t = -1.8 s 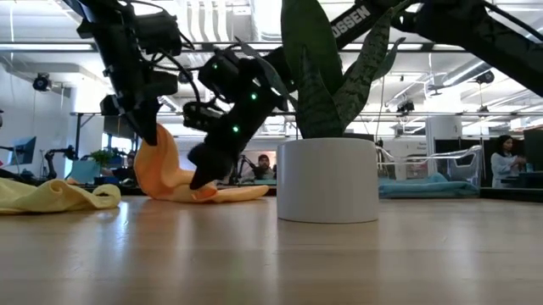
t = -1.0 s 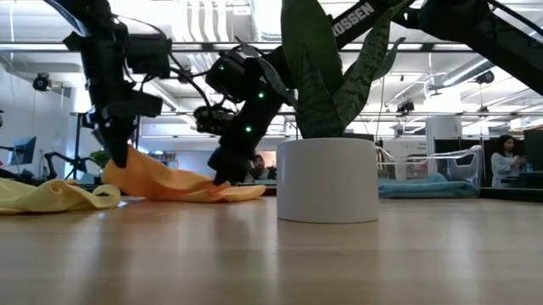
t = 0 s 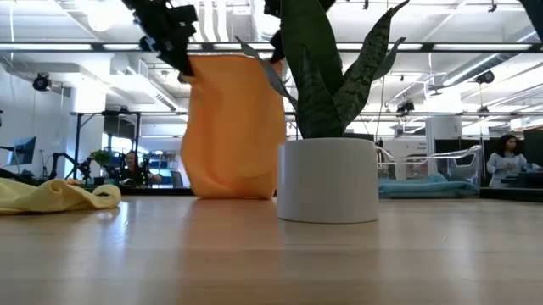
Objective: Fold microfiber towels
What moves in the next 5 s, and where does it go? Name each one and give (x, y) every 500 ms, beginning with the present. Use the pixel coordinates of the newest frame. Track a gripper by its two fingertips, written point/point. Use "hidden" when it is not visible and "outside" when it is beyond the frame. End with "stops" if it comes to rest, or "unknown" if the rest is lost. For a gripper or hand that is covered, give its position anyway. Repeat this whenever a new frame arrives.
orange microfiber towel: (233, 129) (234, 126) (236, 125) (228, 131) (226, 113) (232, 138) (222, 163) (219, 178) (221, 183) (221, 187) (221, 188)
robot's left gripper: (191, 77)/(191, 77) (206, 65)/(206, 65) (198, 73)/(198, 73) (191, 46)/(191, 46) (197, 43)/(197, 43) (179, 101)/(179, 101) (154, 140)/(154, 140) (165, 159)/(165, 159) (171, 168)/(171, 168) (175, 182)/(175, 182) (185, 179)/(185, 179)
robot's right gripper: (274, 64)/(274, 64) (288, 54)/(288, 54) (297, 81)/(297, 81) (291, 60)/(291, 60) (280, 49)/(280, 49) (301, 89)/(301, 89) (309, 130)/(309, 130) (285, 161)/(285, 161) (285, 144)/(285, 144) (284, 181)/(284, 181) (284, 177)/(284, 177)

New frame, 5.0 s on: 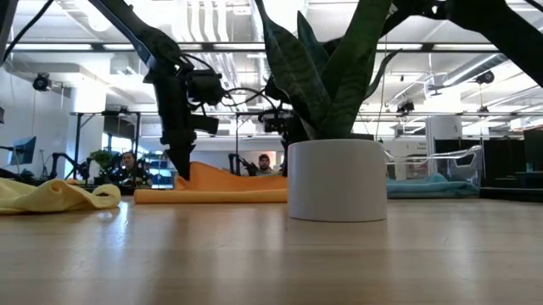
orange microfiber towel: (221, 188) (227, 158) (223, 151) (223, 164) (222, 177) (222, 182) (222, 185) (221, 187) (219, 189) (217, 191) (216, 194)
robot's left gripper: (185, 179)/(185, 179) (174, 127)/(174, 127) (157, 105)/(157, 105) (174, 131)/(174, 131) (174, 166)/(174, 166) (182, 169)/(182, 169) (184, 170)/(184, 170) (178, 180)/(178, 180) (181, 178)/(181, 178) (180, 167)/(180, 172) (181, 140)/(183, 143)
robot's right gripper: (284, 177)/(284, 177) (292, 115)/(292, 115) (298, 95)/(298, 95) (302, 129)/(302, 129) (301, 154)/(301, 154) (289, 166)/(289, 166) (291, 170)/(291, 170) (285, 175)/(285, 175) (284, 184)/(284, 184) (283, 182)/(283, 177) (268, 148)/(268, 146)

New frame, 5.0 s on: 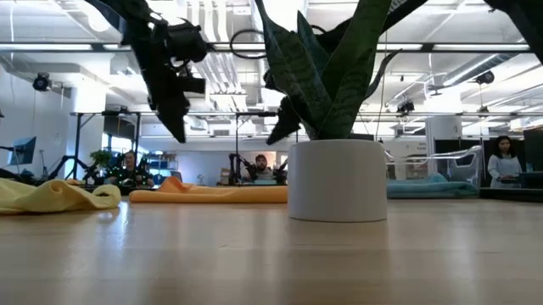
orange microfiber towel: (216, 194) (216, 194) (217, 196) (218, 198) (221, 200) (234, 200) (245, 200) (248, 200) stops
snake plant in white pot: (334, 129) (334, 129) (334, 129) (334, 129) (334, 129) (334, 129) (334, 129) (349, 126) (358, 124) stops
robot's left gripper: (181, 140)/(183, 143) (167, 203)/(168, 205) (193, 168)/(191, 165) (151, 215)/(150, 216) (197, 162)/(195, 158) (171, 199)/(172, 201) (190, 163)/(192, 162) (205, 172)/(216, 167) (209, 196)/(222, 190) (209, 196)/(223, 189) (224, 199)/(235, 192)
robot's right gripper: (268, 148)/(268, 146) (276, 199)/(276, 197) (275, 170)/(274, 168) (291, 205)/(292, 206) (284, 165)/(286, 162) (246, 194)/(249, 194) (272, 181)/(273, 179) (278, 159)/(279, 159) (288, 152)/(289, 153) (286, 151)/(287, 152) (281, 148)/(280, 148)

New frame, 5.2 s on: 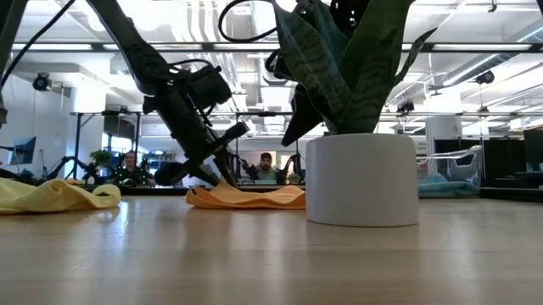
orange microfiber towel: (250, 198) (243, 198) (243, 199) (243, 199) (243, 198) (241, 198) (230, 199) (223, 200) (216, 200) (205, 200) (205, 200)
robot's left gripper: (229, 193)/(233, 190) (216, 188)/(222, 185) (217, 188)/(232, 180) (220, 188)/(235, 179) (222, 185)/(223, 184) (208, 188)/(208, 188) (187, 199)/(187, 199) (183, 185)/(183, 185) (169, 201)/(169, 201) (161, 190)/(168, 190) (164, 148)/(178, 143)
robot's right gripper: (283, 151)/(283, 151) (280, 163)/(280, 162) (280, 163)/(281, 162) (281, 163)/(282, 163) (282, 164)/(283, 164) (282, 164)/(283, 164) (281, 163)/(283, 162) (275, 169)/(277, 168) (263, 172)/(265, 170) (255, 176)/(253, 173) (247, 195)/(247, 193)

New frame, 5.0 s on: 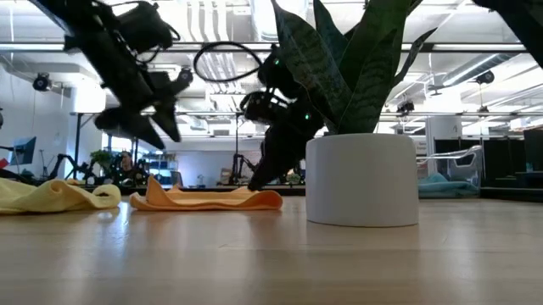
orange microfiber towel: (205, 200) (210, 200) (215, 199) (215, 199) (215, 200) (217, 200) (216, 200) (214, 194) (210, 179) (204, 175) (204, 187)
snake plant in white pot: (358, 124) (360, 123) (370, 121) (382, 120) stops
robot's left gripper: (164, 148)/(178, 143) (155, 205)/(169, 207) (180, 136)/(190, 131) (178, 166)/(170, 171) (163, 205)/(148, 214) (143, 228)/(141, 230) (141, 229)/(141, 229) (149, 208)/(149, 208) (151, 153)/(151, 153) (156, 146)/(156, 146) (161, 187)/(161, 187)
robot's right gripper: (247, 195)/(247, 193) (263, 212)/(258, 211) (255, 158)/(248, 159) (274, 201)/(262, 199) (280, 204)/(268, 202) (278, 206)/(270, 202) (278, 217)/(265, 211) (272, 219)/(270, 218) (286, 173)/(285, 173) (241, 148)/(241, 148) (240, 190)/(240, 189)

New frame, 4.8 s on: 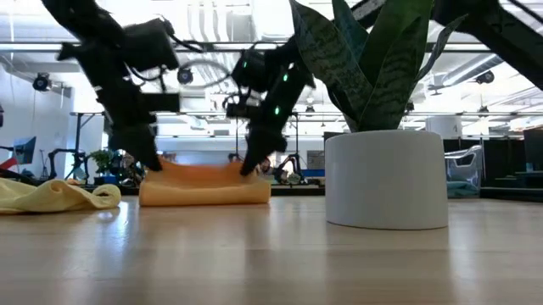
orange microfiber towel: (204, 186) (204, 187) (204, 189) (204, 194) (215, 195) (227, 195) (227, 195) (227, 195) (229, 194) (239, 191) (249, 188)
robot's left gripper: (159, 170)/(159, 170) (159, 189)/(159, 189) (159, 175)/(159, 175) (155, 147)/(157, 155) (167, 178)/(170, 181) (193, 175)/(194, 177) (186, 162)/(186, 165) (185, 162)/(185, 165) (183, 169)/(183, 171) (183, 190)/(180, 193) (184, 161)/(181, 161)
robot's right gripper: (242, 177)/(242, 177) (237, 183)/(237, 182) (233, 171)/(234, 168) (231, 162)/(234, 159) (227, 199)/(231, 198) (255, 170)/(263, 175) (259, 178)/(271, 183) (267, 169)/(267, 169) (249, 193)/(271, 199) (254, 206)/(274, 208) (256, 207)/(257, 208)

